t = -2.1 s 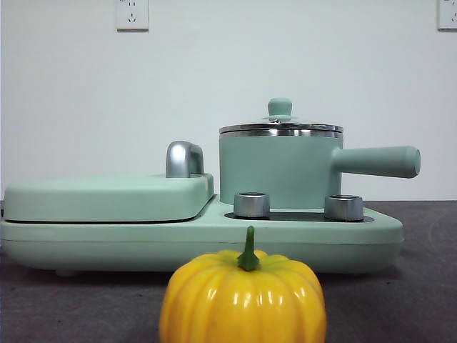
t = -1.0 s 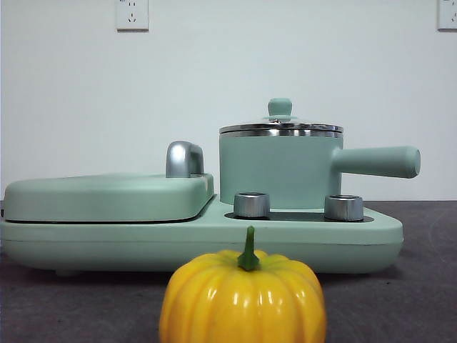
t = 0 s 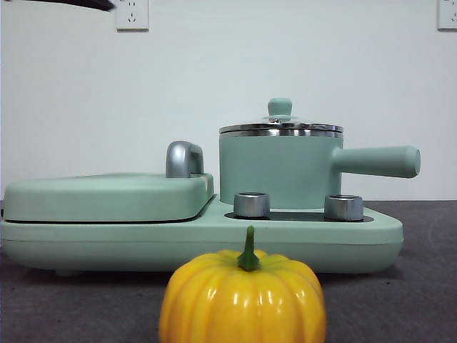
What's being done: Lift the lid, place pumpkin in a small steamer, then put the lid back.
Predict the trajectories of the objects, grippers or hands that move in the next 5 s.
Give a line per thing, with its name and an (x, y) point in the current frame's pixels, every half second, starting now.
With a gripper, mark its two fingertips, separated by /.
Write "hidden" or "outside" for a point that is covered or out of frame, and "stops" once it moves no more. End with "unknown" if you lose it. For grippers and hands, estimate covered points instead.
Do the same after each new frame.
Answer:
glass lid with green knob: (281, 122) (281, 122) (281, 122) (281, 122) (281, 122) (283, 118) (266, 90) (198, 52) (133, 48) stops
left gripper: (114, 8)/(146, 0) (197, 48)/(240, 1) (240, 86)/(289, 54) (258, 115)/(307, 99) (266, 116)/(301, 107) (273, 108)/(296, 105) (255, 77)/(279, 74) (188, 38)/(211, 34) (125, 35)/(147, 33) stops
right gripper: outside outside outside outside outside outside outside (278, 40)/(347, 76) (171, 172)/(294, 198) (180, 325)/(308, 293) (177, 342)/(306, 324)

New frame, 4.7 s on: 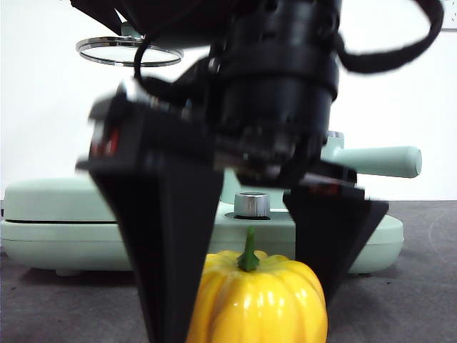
glass lid with green knob: (130, 48) (130, 48) (130, 48) (130, 48) (130, 48) (131, 47) (131, 47) (131, 47) (132, 47) (135, 48) (187, 35)
yellow toy pumpkin: (243, 304) (241, 302) (249, 171) (261, 78) (277, 115) (276, 155) hidden hidden hidden hidden hidden
left gripper: (123, 35)/(144, 34) (123, 35)/(144, 34) (123, 35)/(144, 34) (123, 35)/(144, 34) (124, 35)/(145, 33) (124, 34)/(146, 33) (124, 34)/(146, 33) (124, 34)/(146, 33) (125, 34)/(147, 33) (127, 34)/(149, 33) (178, 20)/(200, 17)
right gripper: (173, 342)/(311, 320) (179, 340)/(303, 322) (200, 197)/(292, 202) (223, 93)/(286, 113) (248, 127)/(298, 138) (249, 169)/(296, 174) (247, 180)/(294, 184) (240, 173)/(294, 179) (235, 127)/(291, 134) (285, 33)/(349, 52) outside

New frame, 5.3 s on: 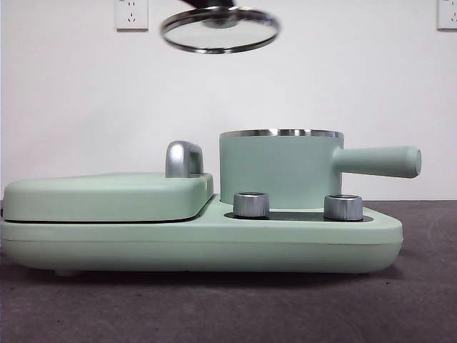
glass lid with green knob: (220, 27) (286, 54) (284, 89) (277, 107) (282, 114) (283, 121) (283, 122) (283, 122) (282, 122) stops
left gripper: (210, 11)/(232, 7) (273, 39)/(298, 33) (274, 77)/(297, 72) (268, 96)/(290, 91) (272, 103)/(295, 98) (274, 112)/(296, 108) (274, 114)/(296, 109) (273, 114)/(295, 109) (272, 114)/(294, 109) (270, 114)/(293, 109) (268, 114)/(291, 110)

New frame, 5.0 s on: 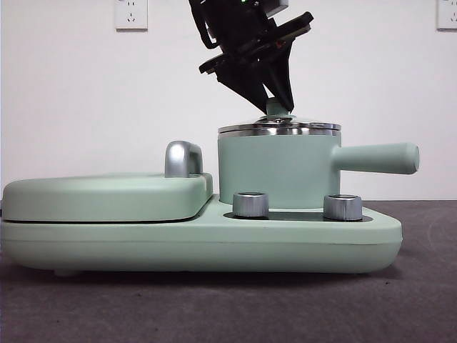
left gripper: (268, 114)/(291, 110) (247, 115)/(289, 109) (161, 1)/(204, 0) outside outside outside outside outside outside outside outside

